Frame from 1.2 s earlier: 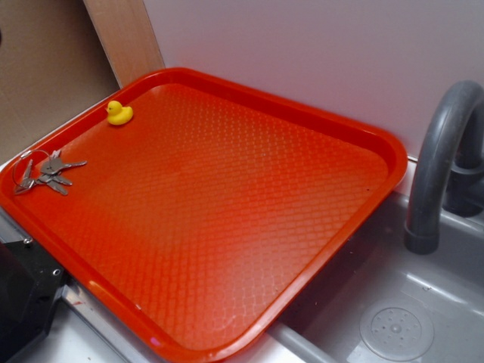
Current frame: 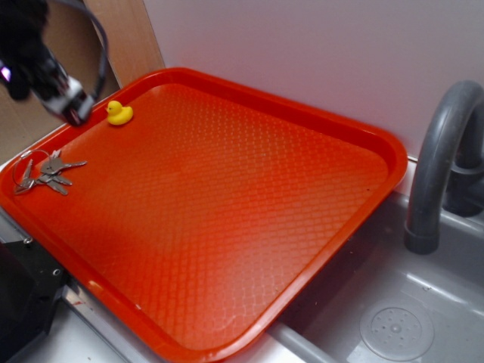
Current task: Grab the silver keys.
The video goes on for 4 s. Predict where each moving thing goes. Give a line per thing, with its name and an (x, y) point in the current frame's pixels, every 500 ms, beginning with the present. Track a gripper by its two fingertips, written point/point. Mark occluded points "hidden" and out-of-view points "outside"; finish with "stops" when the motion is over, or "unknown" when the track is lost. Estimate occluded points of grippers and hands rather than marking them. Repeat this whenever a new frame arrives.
robot's right gripper: (36, 78)/(84, 104) (65, 132)/(102, 154) (21, 117)/(52, 138) (29, 102)/(59, 118) (26, 119)/(57, 137) (7, 132)/(39, 152) (43, 158)/(70, 176) (36, 160)/(52, 171) (52, 161)/(62, 167)

